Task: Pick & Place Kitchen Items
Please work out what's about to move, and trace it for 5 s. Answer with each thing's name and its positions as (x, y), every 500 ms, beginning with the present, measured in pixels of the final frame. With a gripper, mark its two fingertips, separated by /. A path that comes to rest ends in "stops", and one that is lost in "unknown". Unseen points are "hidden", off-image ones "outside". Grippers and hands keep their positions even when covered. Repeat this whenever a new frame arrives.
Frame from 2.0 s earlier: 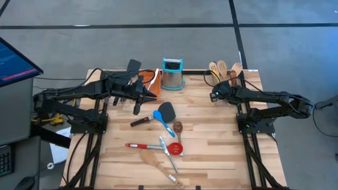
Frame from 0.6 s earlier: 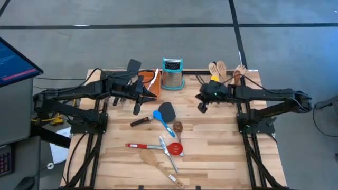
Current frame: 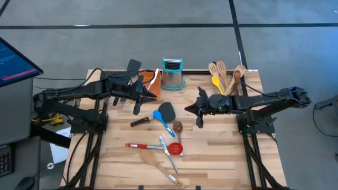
robot's left gripper: (157, 98)/(157, 100) (156, 108)/(156, 109) (154, 119)/(153, 120) (150, 126)/(150, 127) (149, 128)/(148, 130) (154, 125)/(154, 126) (155, 124)/(154, 126) (148, 119)/(147, 121) (147, 119)/(147, 121) (154, 129)/(154, 130) (163, 126)/(163, 127)
robot's right gripper: (185, 109)/(185, 109) (180, 113)/(180, 112) (172, 115)/(172, 115) (171, 114)/(171, 113) (171, 115)/(171, 115) (170, 116)/(170, 116) (171, 119)/(171, 119) (166, 120)/(166, 120) (170, 118)/(170, 118) (173, 107)/(173, 107) (186, 104)/(186, 104)

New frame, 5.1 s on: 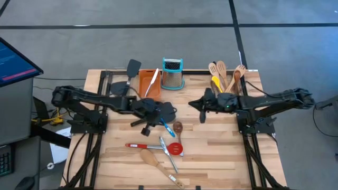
robot's left gripper: (164, 125)/(164, 125) (168, 119)/(168, 119) (165, 119)/(165, 119) (165, 120)/(163, 124) (165, 124)/(163, 127) (164, 123)/(162, 127) (167, 123)/(165, 126) (175, 121)/(174, 122) (182, 114)/(182, 114) (166, 124)/(166, 124) (165, 124)/(164, 124)
robot's right gripper: (188, 103)/(188, 103) (194, 105)/(194, 105) stops

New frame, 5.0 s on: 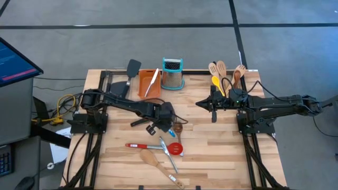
blue plastic spoon: (163, 122) (163, 122) (163, 122) (163, 123) (163, 123) (162, 118) (161, 109) (159, 105) stops
robot's left gripper: (165, 124)/(164, 124) (167, 124)/(164, 127) (166, 126)/(164, 128) (165, 127)/(164, 127) (164, 125)/(164, 126) (165, 119)/(164, 119) (163, 111)/(163, 111) (162, 105)/(162, 105) (162, 103)/(162, 104) (163, 104)/(163, 104) (163, 106)/(163, 106)
robot's right gripper: (195, 104)/(195, 104) (195, 104)/(195, 104) (195, 104)/(195, 104) (195, 104)/(195, 104) (195, 104)/(195, 104) (195, 104)/(195, 104) (195, 103)/(195, 103) (184, 105)/(184, 105) (175, 103)/(175, 103) (170, 105)/(171, 102) (168, 107)/(169, 101)

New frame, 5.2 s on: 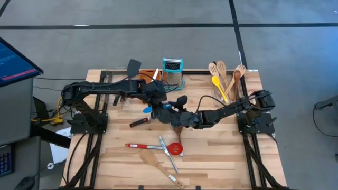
blue plastic spoon: (159, 107) (159, 106) (159, 106) (162, 103) (167, 98) (172, 93) (192, 87) (213, 80) (224, 76) (223, 79) (222, 81)
robot's left gripper: (163, 108)/(163, 108) (164, 110)/(164, 110) (165, 109)/(165, 110) (168, 104)/(168, 109) (169, 104)/(169, 111) (161, 97)/(161, 103) (155, 91)/(155, 97) stops
robot's right gripper: (168, 108)/(169, 102) (168, 106)/(169, 103) (169, 106)/(169, 105) (168, 105)/(168, 104) (170, 104)/(170, 103) (184, 96)/(184, 96) (203, 91)/(204, 91) (223, 88)/(224, 87) (228, 87)/(229, 87) (228, 89)/(229, 89) (225, 89)/(229, 89)

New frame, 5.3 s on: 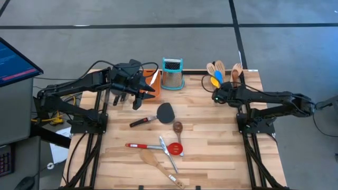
robot's left gripper: (155, 92)/(155, 96) (155, 92)/(155, 96) (155, 92)/(155, 96) (156, 91)/(156, 96) (157, 90)/(157, 94) (157, 90)/(157, 95) (157, 90)/(157, 95) (158, 89)/(158, 94) (159, 97)/(159, 101) (153, 107)/(153, 107) (153, 119)/(153, 119)
robot's right gripper: (223, 91)/(229, 89) (221, 90)/(221, 90) (214, 93)/(214, 93) (205, 97)/(205, 97) (204, 99)/(204, 99) (200, 99)/(201, 99) (200, 99)/(200, 99) (201, 98)/(201, 98) (203, 96)/(203, 96) stops

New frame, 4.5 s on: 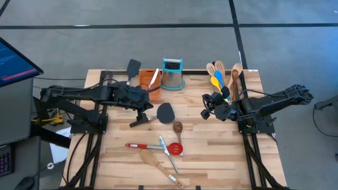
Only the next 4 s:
wide black spatula with red-marked handle: (156, 116) (156, 116) (156, 116) (156, 116) (156, 116) (156, 115) (156, 115) (157, 118) (153, 108)
robot's left gripper: (153, 107)/(153, 107) (153, 119)/(153, 119) (151, 118)/(151, 120) (143, 118)/(144, 124) (143, 115)/(146, 123) (144, 117)/(147, 123) (146, 118)/(147, 121) (147, 123)/(147, 125) (153, 118)/(153, 121)

